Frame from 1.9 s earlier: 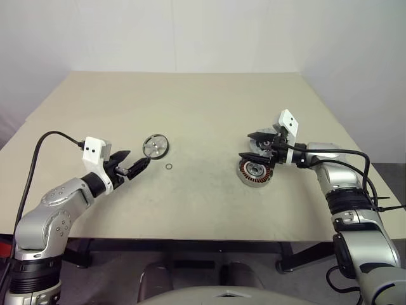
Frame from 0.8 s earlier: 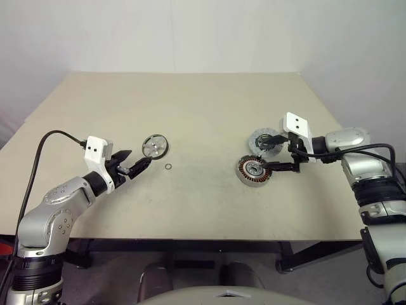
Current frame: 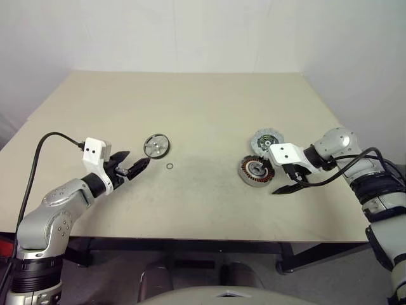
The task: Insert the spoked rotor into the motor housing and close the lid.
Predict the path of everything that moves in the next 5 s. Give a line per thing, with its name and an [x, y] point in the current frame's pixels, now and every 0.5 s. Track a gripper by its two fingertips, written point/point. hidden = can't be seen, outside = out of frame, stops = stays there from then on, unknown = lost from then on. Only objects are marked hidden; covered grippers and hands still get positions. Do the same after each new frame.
motor housing with copper coils: [256, 171] [261, 175] [260, 175] [257, 174] [257, 173] [256, 173] [255, 172] [244, 167] [222, 159] [204, 153] [199, 151]
round motor lid with circuit board: [267, 143] [258, 142] [257, 143] [254, 142] [254, 142] [254, 142] [253, 140] [245, 135] [223, 127] [204, 122] [200, 121]
small metal washer: [170, 166] [170, 166] [169, 166] [166, 167] [166, 167] [166, 166] [165, 166] [160, 167] stops
spoked metal rotor: [157, 146] [157, 146] [157, 146] [153, 147] [153, 147] [153, 147] [152, 147] [146, 148] stops
right gripper: [261, 168]/[271, 193] [264, 170]/[277, 196] [262, 175]/[276, 203] [260, 167]/[272, 194] [257, 170]/[270, 197] [254, 170]/[266, 198] [253, 170]/[262, 189] [244, 166]/[249, 181] [223, 160]/[225, 173] [204, 156]/[207, 167] [199, 155]/[202, 166]

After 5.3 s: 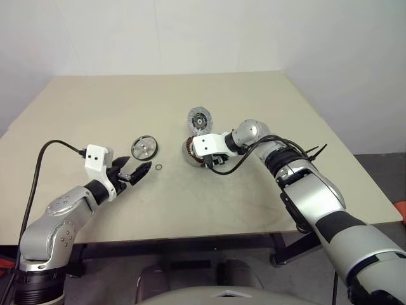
round motor lid with circuit board: [200, 121] [199, 121] [197, 123] [193, 126] stops
left gripper: [130, 156]/[152, 162] [130, 156]/[152, 162] [130, 156]/[152, 162] [131, 157]/[153, 162] [129, 160]/[150, 166] [127, 161]/[147, 168] [128, 162]/[148, 169] [129, 162]/[150, 169] [131, 163]/[151, 170] [139, 161]/[160, 169] [146, 156]/[167, 165]
right gripper: [198, 155]/[201, 166] [198, 155]/[201, 166] [196, 154]/[200, 167] [187, 148]/[192, 166] [168, 141]/[165, 165] [165, 155]/[158, 176] [165, 158]/[156, 177] [166, 158]/[157, 178] [167, 158]/[158, 178] [174, 140]/[164, 158] [189, 109]/[177, 124]

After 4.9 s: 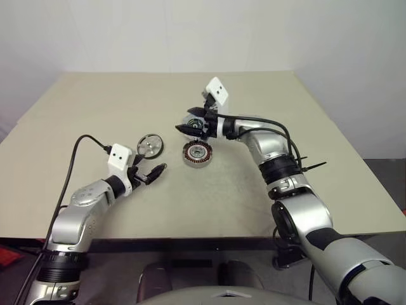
spoked metal rotor: [150, 147] [150, 147] [150, 147] [152, 146] [156, 145] [158, 145] [157, 145] stops
left gripper: [145, 155]/[166, 165] [150, 158]/[171, 168] [155, 160]/[174, 170] [155, 160]/[174, 172] [162, 159]/[179, 170] [166, 159]/[182, 169] [166, 160]/[178, 169] [166, 162]/[173, 168] [167, 163]/[172, 166] [173, 157]/[179, 160] [178, 145]/[185, 148]
right gripper: [187, 111]/[175, 126] [197, 101]/[183, 114] [197, 102]/[183, 116] [197, 101]/[183, 114] [197, 100]/[183, 114] [197, 99]/[183, 114] [197, 98]/[183, 112] [197, 96]/[182, 111] stops

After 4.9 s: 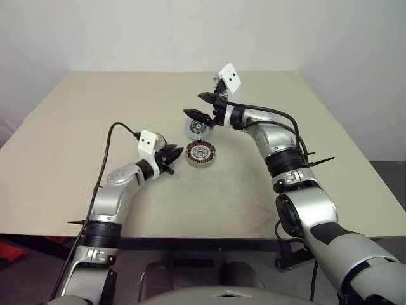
left gripper: [177, 145]/[184, 148] [181, 145]/[187, 149] [170, 153]/[182, 160] [170, 161]/[181, 169] [169, 161]/[181, 169] [164, 162]/[176, 170] [158, 163]/[171, 170] [158, 164]/[170, 170] [165, 162]/[177, 169] [170, 160]/[182, 167] [170, 160]/[182, 167]

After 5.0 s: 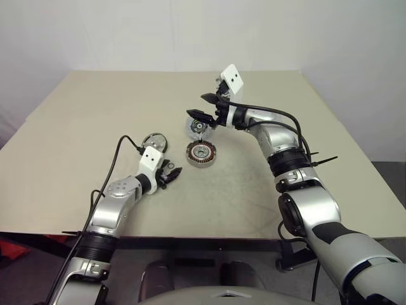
small metal washer: [171, 165] [171, 165] [169, 164] [168, 163] [176, 159] [181, 139] [192, 145] [197, 147] [202, 148] [204, 150] [206, 150]
left gripper: [170, 160]/[182, 167] [171, 161]/[177, 165] [167, 161]/[173, 165] [166, 161]/[172, 164] [173, 157]/[180, 159] [178, 137]/[184, 140] [190, 142]/[195, 146] [194, 144]/[200, 147] [199, 145]/[204, 149] [202, 146]/[206, 150] [204, 147]/[208, 150]
right gripper: [200, 96]/[187, 111] [200, 96]/[187, 111] [200, 96]/[186, 111] [200, 96]/[186, 111] [200, 96]/[186, 111] [201, 95]/[187, 109] [205, 93]/[190, 108] [221, 103]/[211, 124] [232, 116]/[227, 141] [222, 128]/[220, 154] [219, 131]/[217, 156]

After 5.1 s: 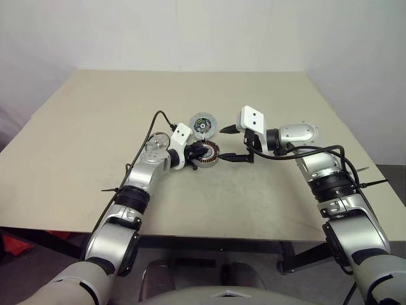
left gripper: [204, 147]/[209, 150] [202, 141]/[213, 151] [184, 137]/[196, 144] [159, 145]/[172, 150] [153, 149]/[167, 154] [152, 150]/[166, 154] [150, 149]/[164, 153] [136, 146]/[150, 148] [144, 148]/[154, 147] [148, 151]/[154, 149] [157, 145]/[164, 143]
right gripper: [219, 132]/[217, 156] [219, 131]/[217, 156] [216, 132]/[213, 156] [208, 135]/[204, 151] [200, 139]/[197, 142] [200, 145]/[198, 149] [202, 140]/[200, 142] [207, 129]/[205, 131] [208, 127]/[206, 130] stops

